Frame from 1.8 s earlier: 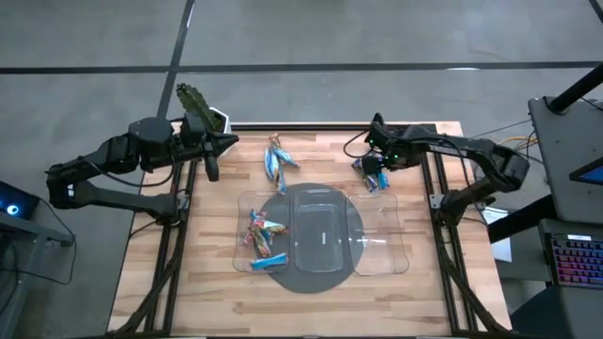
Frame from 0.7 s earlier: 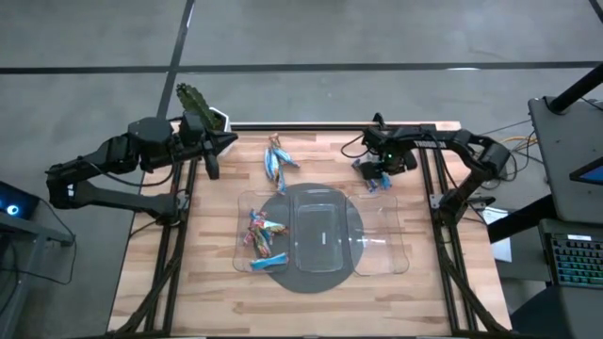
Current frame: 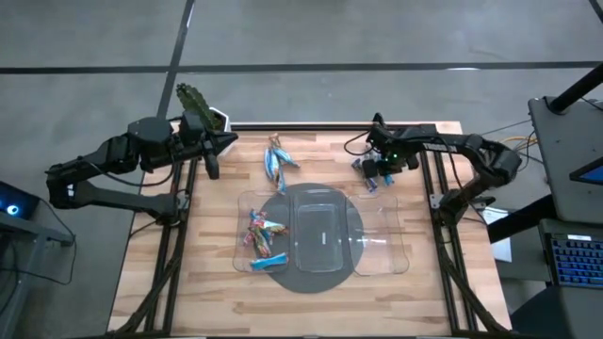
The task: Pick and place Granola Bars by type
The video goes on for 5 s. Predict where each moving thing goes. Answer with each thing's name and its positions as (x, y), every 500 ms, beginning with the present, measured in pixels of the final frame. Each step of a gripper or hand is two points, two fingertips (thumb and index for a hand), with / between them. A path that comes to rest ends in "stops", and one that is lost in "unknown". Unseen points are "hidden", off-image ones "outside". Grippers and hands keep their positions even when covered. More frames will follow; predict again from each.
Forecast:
bright blue granola bar: (384, 169) (384, 160) (363, 165) (343, 174) (327, 196) (323, 210) (323, 222) (323, 230) stops
robot's left gripper: (238, 135)/(238, 135) (238, 135)/(238, 135) (238, 135)/(238, 135) (238, 135)/(238, 135) (238, 135)/(238, 135) (238, 135)/(238, 135) (238, 135)/(238, 136) (239, 137)/(239, 138) (246, 135)/(246, 135) (269, 125)/(269, 125) (285, 125)/(285, 125)
robot's right gripper: (382, 174)/(383, 174) (379, 166)/(381, 166) (363, 154)/(363, 153) (338, 185)/(338, 184) (325, 206)/(326, 205) (317, 218)/(317, 216) (319, 227)/(320, 222) (315, 225)/(319, 215) (319, 200)/(323, 190) (339, 173)/(346, 164) (357, 157)/(366, 150)

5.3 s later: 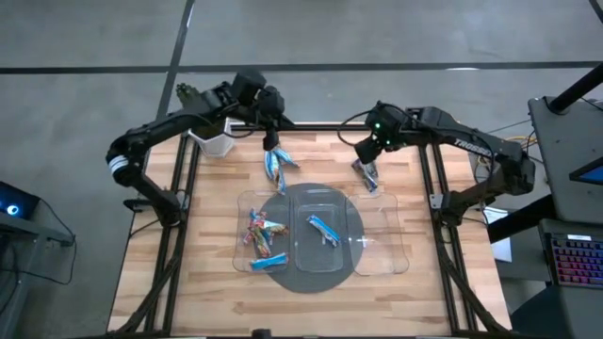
blue and silver granola bar: (370, 163) (370, 163) (370, 163) (371, 163) (372, 160) (373, 153) (368, 147) (356, 148) (346, 146) (341, 142) (340, 139)
robot's left gripper: (294, 126)/(294, 126) (309, 127)/(309, 127) (315, 129)/(315, 129) (317, 132)/(317, 132) (317, 132)/(317, 132) (317, 132)/(317, 132) (317, 124)/(317, 124) (319, 122)/(319, 122) (320, 123)/(318, 131) (326, 116)/(321, 125) (328, 117)/(322, 127)
robot's right gripper: (366, 147)/(376, 141) (372, 157)/(386, 151) (365, 162)/(380, 158) (366, 165)/(380, 161) (369, 164)/(376, 162) (373, 161)/(374, 160) (366, 150)/(367, 149) (351, 153)/(352, 153) (340, 157)/(341, 156) (338, 147)/(338, 146) (338, 146)/(338, 145)

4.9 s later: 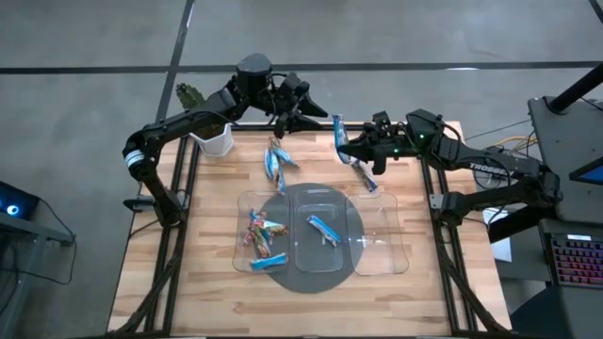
blue and silver granola bar: (341, 139) (336, 137) (332, 138) (331, 138) (328, 136) (325, 135) (323, 150) (321, 187) (316, 210) (316, 215) (319, 217)
robot's left gripper: (327, 116)/(322, 126) (336, 114)/(331, 125) (336, 123)/(329, 134) (337, 127)/(332, 136) (337, 131)/(336, 132) (335, 126)/(335, 127) (325, 140)/(324, 141) (330, 186)/(329, 187) (322, 207)/(322, 208) (322, 208)/(320, 214) (334, 203)/(331, 209)
robot's right gripper: (338, 147)/(338, 146) (333, 144)/(333, 143) (329, 144)/(329, 143) (329, 144)/(328, 143) (329, 144)/(328, 143) (334, 144)/(332, 139) (365, 129)/(367, 123) (372, 127)/(375, 122) (359, 132)/(363, 126) (358, 132)/(362, 127) (361, 142)/(368, 138)

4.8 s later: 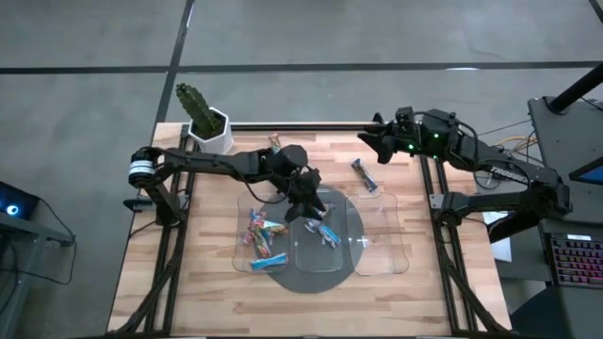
dark blue and brown granola bar: (365, 175) (365, 175) (365, 175) (364, 175) (362, 174) (359, 173) (348, 166) (328, 175) (321, 217) (319, 238) (318, 241)
robot's left gripper: (325, 211)/(323, 219) (334, 191)/(331, 196) (323, 173)/(321, 180) (323, 166)/(322, 173) (315, 164)/(313, 171) (289, 144)/(289, 151) (261, 142)/(262, 145) (239, 136)/(239, 136) (232, 137)/(232, 137) (228, 140)/(228, 140) (232, 143)/(232, 143)
robot's right gripper: (358, 134)/(363, 129) (362, 152)/(371, 148) (359, 165)/(371, 158) (359, 172)/(370, 164) (359, 178)/(366, 172) (361, 174)/(362, 173) (344, 163)/(345, 163) (320, 169)/(321, 169) (318, 215)/(319, 214) (317, 230)/(320, 223) (312, 211)/(318, 201)

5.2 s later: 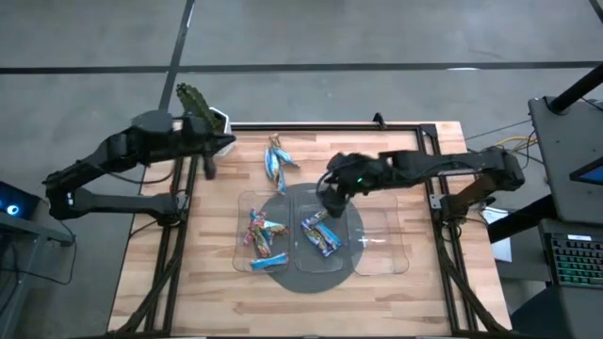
human hand: outside outside outside outside outside outside outside (219, 329)/(255, 331) (223, 327)/(258, 329) (229, 324)/(261, 325) (237, 320)/(265, 324)
robot's left gripper: (244, 140)/(244, 140) (255, 117)/(255, 117) (264, 110)/(264, 110) (273, 113)/(273, 113) (285, 116)/(285, 116) (288, 123)/(289, 127) (283, 126)/(284, 138) (285, 146)/(281, 158) (285, 148)/(281, 160) (286, 148)/(283, 160) (287, 151)/(285, 156)
robot's right gripper: (317, 194)/(323, 184) (330, 176)/(337, 166) (338, 170)/(345, 160) (377, 151)/(377, 151) (390, 145)/(390, 145) (390, 144)/(390, 144) (391, 142)/(391, 141) (391, 142)/(391, 142) (388, 146)/(388, 146) stops

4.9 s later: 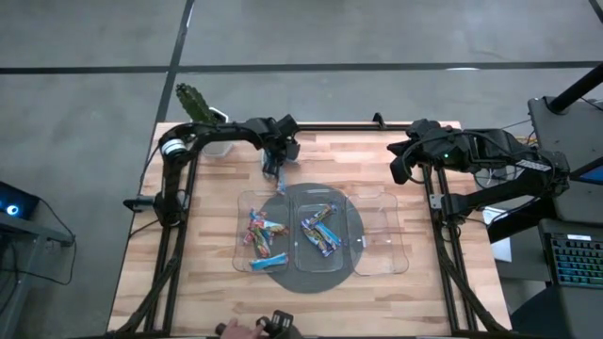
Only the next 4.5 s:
light blue and tan granola bar: (285, 155) (297, 139) (319, 140) (341, 153) (360, 167) (373, 192) (378, 203) (368, 225) (367, 235) (367, 236)
robot's left gripper: (286, 152)/(283, 159) (296, 135)/(295, 139) (319, 140)/(318, 144) (339, 154)/(337, 158) (355, 167)/(353, 172) (376, 194)/(374, 198) (379, 207)/(378, 211) (380, 203)/(378, 213) (379, 201)/(376, 213) (365, 197)/(365, 198)
robot's right gripper: (388, 147)/(388, 147) (388, 147)/(388, 147) (393, 145)/(393, 145) (411, 149)/(411, 149) (438, 152)/(438, 152) (435, 151)/(435, 151) (432, 151)/(433, 151) (429, 153)/(429, 153) (430, 151)/(430, 151) (430, 148)/(430, 148)

